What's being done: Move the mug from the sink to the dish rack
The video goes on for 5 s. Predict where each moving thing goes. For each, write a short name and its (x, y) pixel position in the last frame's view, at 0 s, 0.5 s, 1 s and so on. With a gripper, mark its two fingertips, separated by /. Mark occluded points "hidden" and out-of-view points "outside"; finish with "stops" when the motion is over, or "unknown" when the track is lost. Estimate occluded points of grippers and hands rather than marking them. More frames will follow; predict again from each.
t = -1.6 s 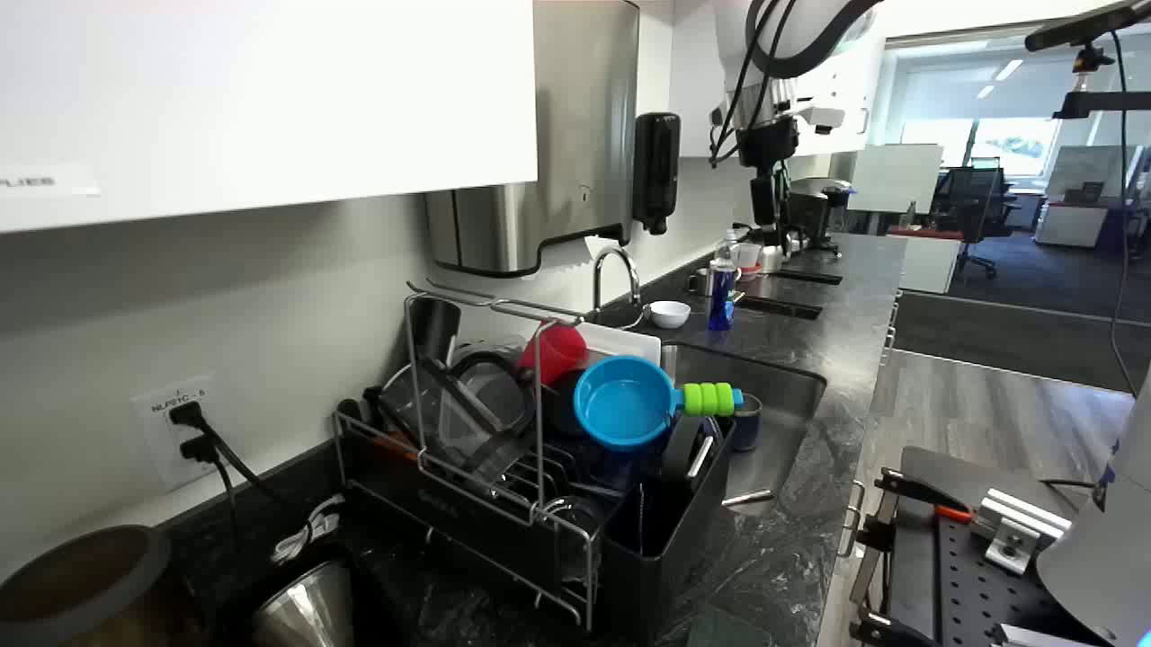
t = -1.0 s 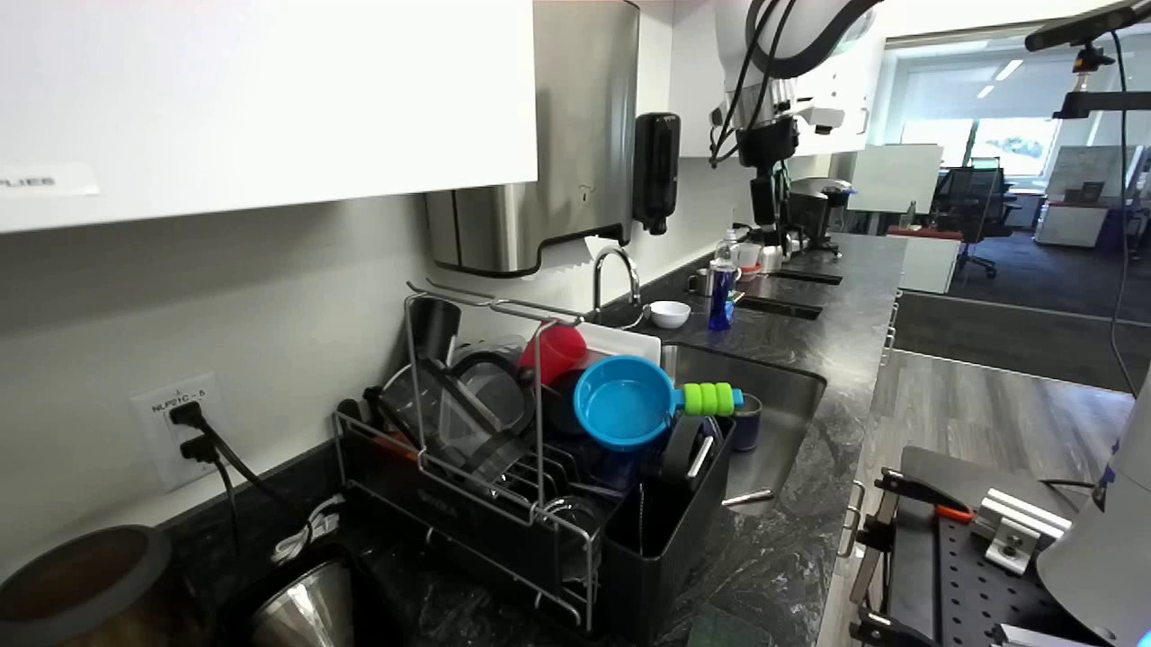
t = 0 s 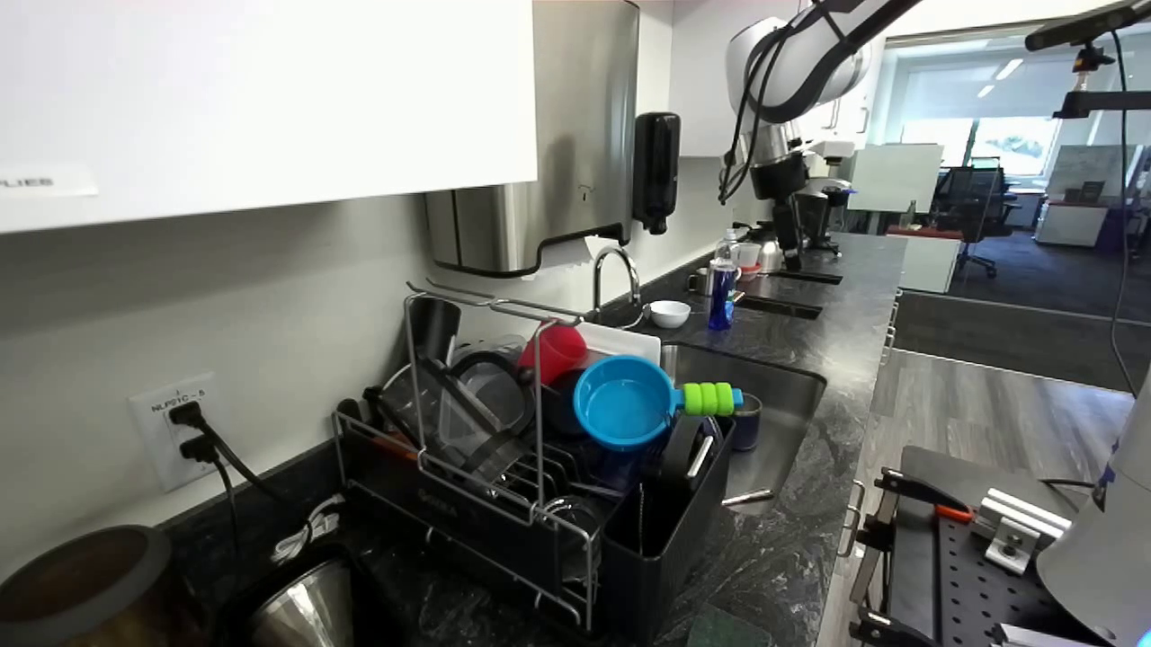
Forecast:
gripper: (793, 251)/(793, 266) (786, 266)/(788, 278) (785, 276)/(789, 287) (778, 279)/(782, 289) (782, 286)/(788, 294) (802, 320)/(823, 322) (787, 339)/(810, 345) (773, 361)/(797, 373) (764, 371)/(791, 386) (760, 379)/(786, 395) (761, 383)/(787, 399)

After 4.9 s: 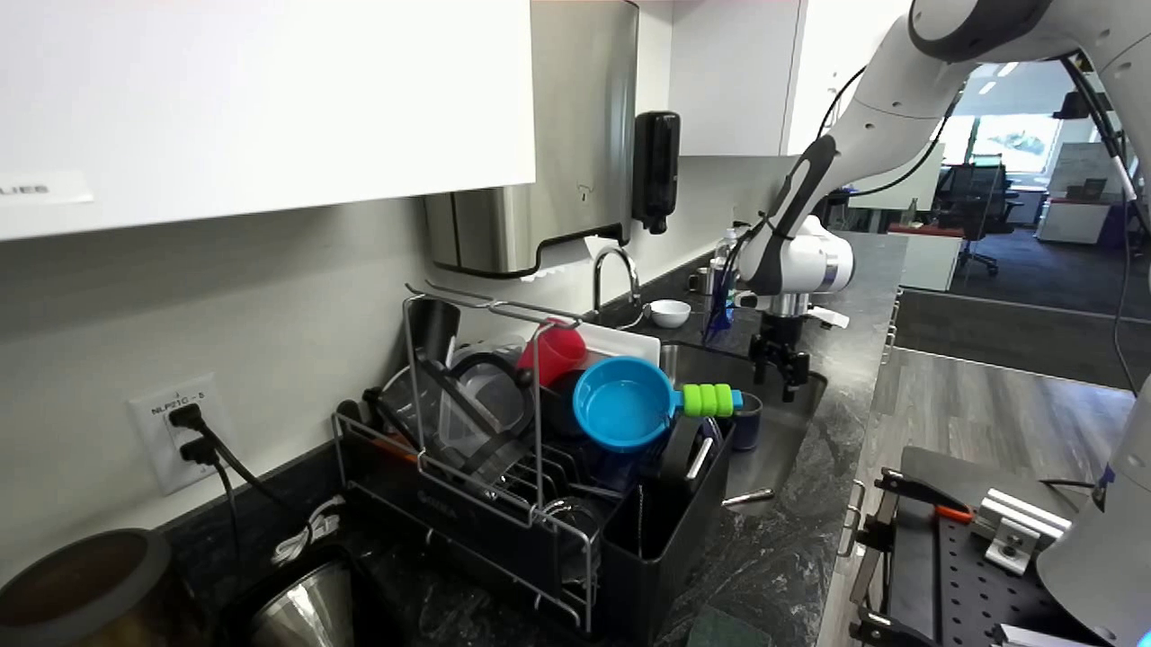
dark blue mug: (741, 422) (741, 422) (741, 422) (741, 422) (741, 422) (741, 422) (740, 421) (738, 401) (741, 374) (755, 359) (771, 345)
gripper: (760, 381)/(787, 397) (752, 399)/(780, 415) (739, 402)/(766, 420) (738, 400)/(765, 419) (743, 410)/(769, 427) (751, 428)/(764, 436) (757, 433)/(759, 435) (744, 413)/(746, 414) (758, 388)/(761, 389) (774, 376)/(777, 376) (792, 354)/(795, 354)

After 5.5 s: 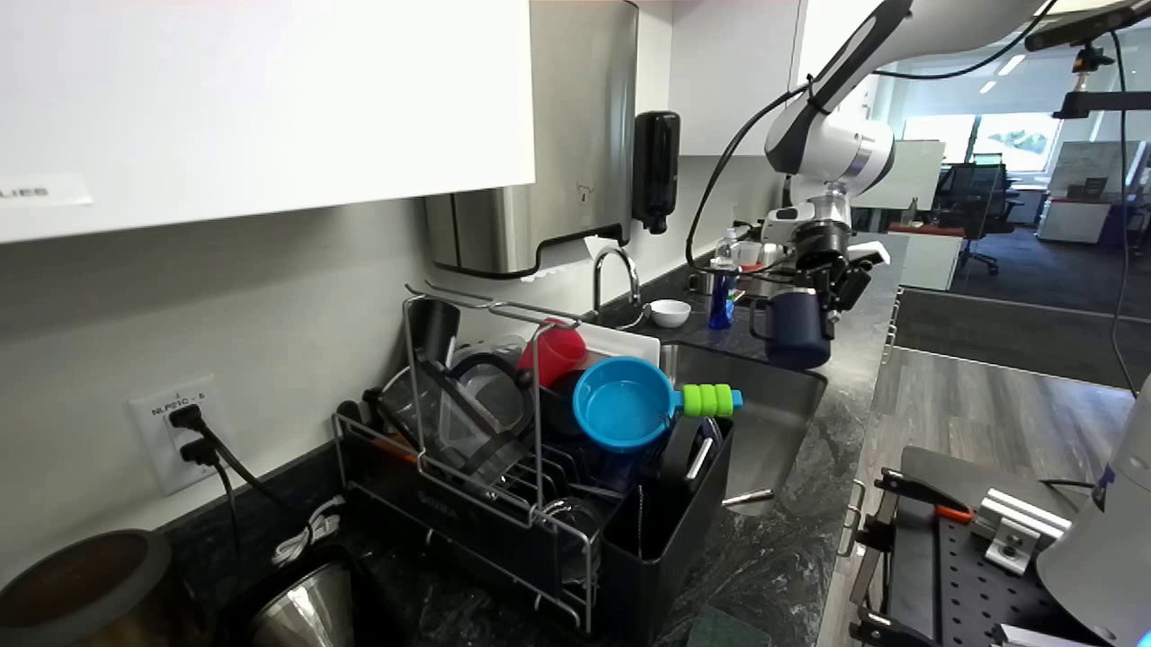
dark blue mug: (795, 331) (795, 334) (795, 334) (786, 322) (772, 301) (758, 281) (763, 252) (792, 244) (803, 254) (779, 254) (736, 273)
gripper: (819, 336)/(823, 335) (820, 341)/(824, 340) (820, 341)/(824, 340) (821, 341)/(824, 340) (805, 345)/(809, 344) (783, 306)/(787, 306) (788, 259)/(793, 259) (823, 255)/(829, 255) (839, 269)/(846, 270) (814, 265)/(822, 266) (764, 297)/(771, 299)

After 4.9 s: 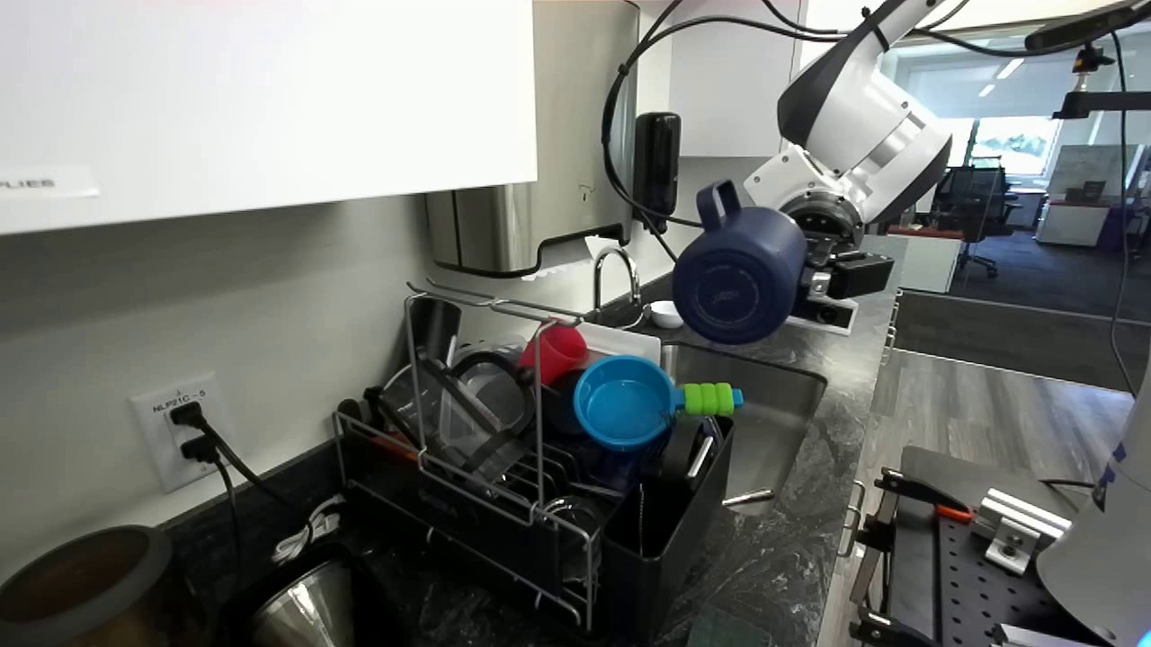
dark blue mug: (739, 270) (714, 297) (714, 324) (716, 341) (716, 342) (716, 343) (704, 342) (681, 348) (679, 377) (666, 384) (633, 366)
gripper: (771, 292)/(778, 293) (742, 319)/(749, 321) (746, 345)/(753, 347) (749, 359)/(756, 360) (749, 359)/(756, 360) (752, 362)/(760, 364) (738, 354)/(746, 356) (709, 362)/(717, 364) (715, 398)/(722, 399) (698, 397)/(705, 399) (668, 388)/(674, 390)

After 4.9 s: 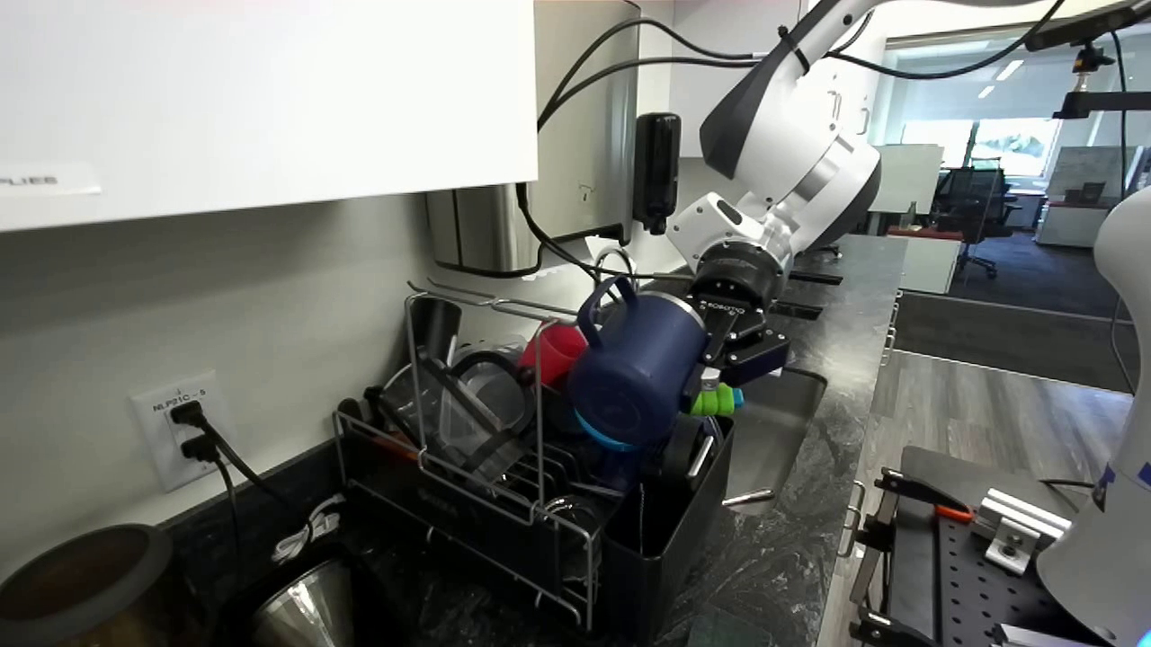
dark blue mug: (635, 365) (623, 370) (611, 375) (603, 376) (598, 374) stops
gripper: (668, 385)/(675, 387) (660, 393)/(666, 395) (642, 397)/(648, 399) (632, 397)/(638, 399) (626, 389)/(637, 393) (606, 373)/(662, 393) (603, 357)/(679, 384) (606, 346)/(678, 372) (614, 330)/(680, 356) (624, 298)/(683, 324) (649, 264)/(704, 288)

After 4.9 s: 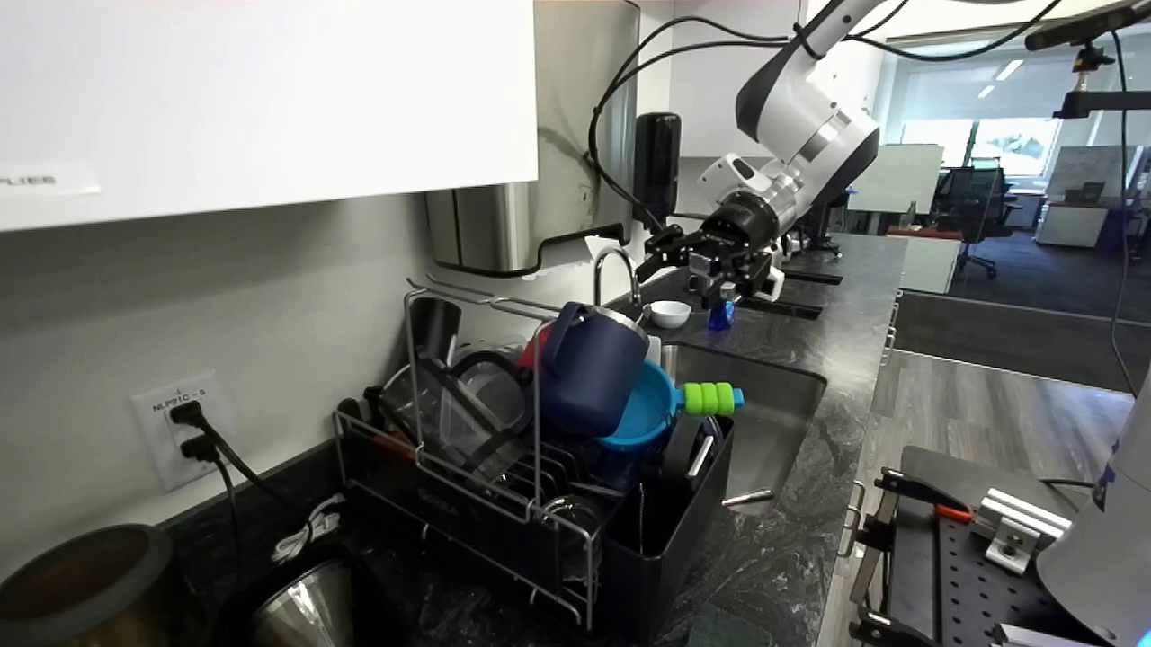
gripper: (643, 276)/(699, 300) (662, 240)/(716, 262) (661, 231)/(707, 252) (667, 226)/(702, 246) (689, 256)/(728, 274) (706, 262)/(766, 271) (753, 238)/(845, 230) (748, 268)/(836, 262) (732, 273)/(816, 274) (732, 273)/(815, 274) (741, 283)/(823, 286)

